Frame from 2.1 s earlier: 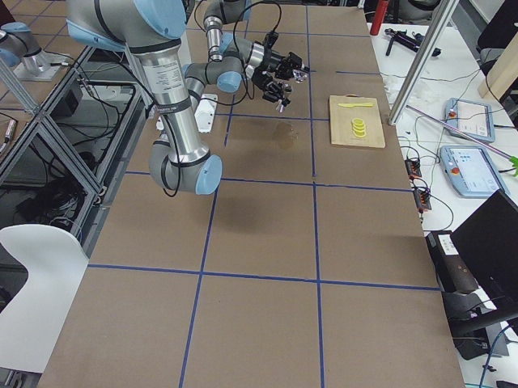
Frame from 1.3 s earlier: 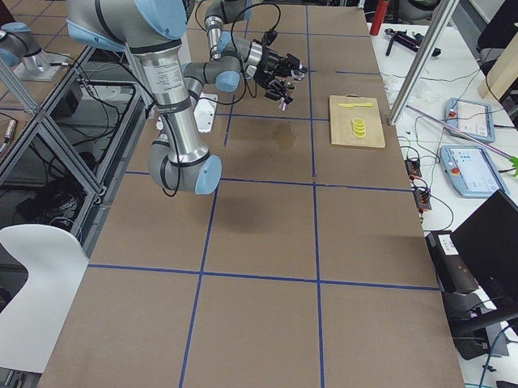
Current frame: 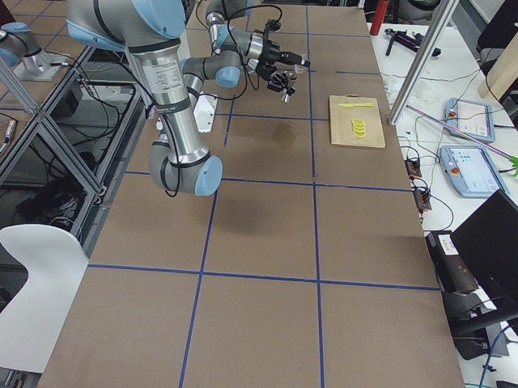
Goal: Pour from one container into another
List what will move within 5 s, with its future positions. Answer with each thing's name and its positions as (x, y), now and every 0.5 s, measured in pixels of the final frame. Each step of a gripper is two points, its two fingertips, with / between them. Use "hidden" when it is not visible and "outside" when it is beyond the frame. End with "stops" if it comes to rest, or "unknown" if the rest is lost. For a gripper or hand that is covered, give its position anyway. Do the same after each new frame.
small clear glass cup: (301, 67) (299, 79) (297, 91) (296, 103) (292, 127) (289, 141) (286, 150) (286, 154) (285, 158) stops
steel jigger: (288, 88) (297, 78) (306, 68) (315, 59) (313, 46) (309, 39) (305, 34) (298, 41) (292, 47) (290, 51) (287, 55)
robot's left gripper: (295, 93)/(292, 95) (306, 82)/(304, 84) (317, 69)/(316, 71) (321, 62)/(320, 64) (317, 50)/(317, 52) (314, 39)/(314, 41) (307, 38)/(308, 40) (300, 45)/(300, 47) (294, 51)/(294, 53) (292, 54)/(292, 56) (291, 55)/(291, 58)
robot's right gripper: (306, 66)/(310, 66) (306, 71)/(310, 73) (302, 86)/(306, 89) (300, 104)/(303, 109) (297, 125)/(299, 130) (295, 145)/(297, 152) (294, 150)/(295, 158) (292, 154)/(294, 163) stops

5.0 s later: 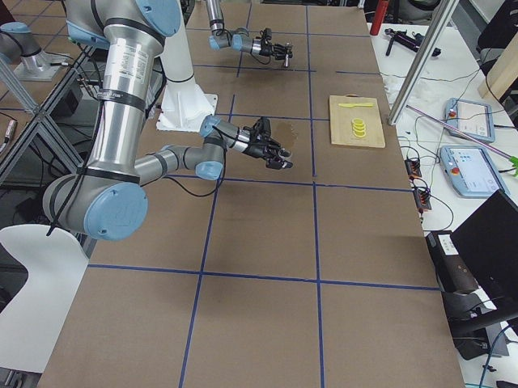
small clear glass cup: (284, 158) (284, 159) (284, 160) (283, 161) (282, 162) (278, 169) (275, 175) (274, 178) (273, 181) stops
robot's left gripper: (291, 55)/(291, 58) (290, 56)/(291, 60) (288, 55)/(289, 63) (287, 56)/(288, 65) (282, 51)/(283, 60) (275, 53)/(275, 61) (269, 48)/(267, 56) (265, 47)/(263, 54) stops
robot's right gripper: (290, 157)/(292, 166) (290, 158)/(292, 167) (290, 158)/(292, 167) (289, 158)/(291, 166) (288, 160)/(290, 169) (285, 169)/(286, 177) (282, 176)/(283, 184) stops

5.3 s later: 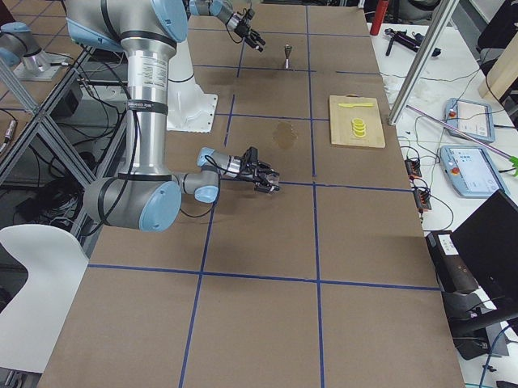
robot's left gripper: (264, 47)/(262, 53) (264, 46)/(262, 52) (264, 46)/(262, 52) (264, 46)/(262, 52) (263, 46)/(260, 52) (260, 44)/(257, 48) (260, 35)/(256, 39) (267, 30)/(263, 34) (284, 25)/(277, 31) (313, 5)/(305, 14) outside
robot's right gripper: (279, 177)/(280, 189) (278, 173)/(278, 189) (275, 178)/(276, 195) (271, 174)/(272, 191) (263, 171)/(265, 189) (256, 164)/(259, 182) (253, 150)/(256, 169) (266, 148)/(269, 167) (286, 147)/(291, 165) (305, 158)/(312, 175) (307, 180)/(317, 200)

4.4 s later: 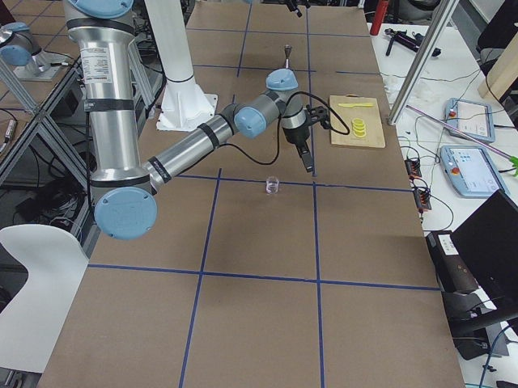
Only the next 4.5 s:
robot's left gripper: (308, 10)/(300, 19) outside outside outside outside outside stops
robot's right gripper: (303, 155)/(310, 171) (307, 176)/(316, 195) (306, 189)/(315, 210) (307, 202)/(314, 225) (299, 218)/(303, 244) (281, 235)/(282, 263) (274, 244)/(273, 274) stops

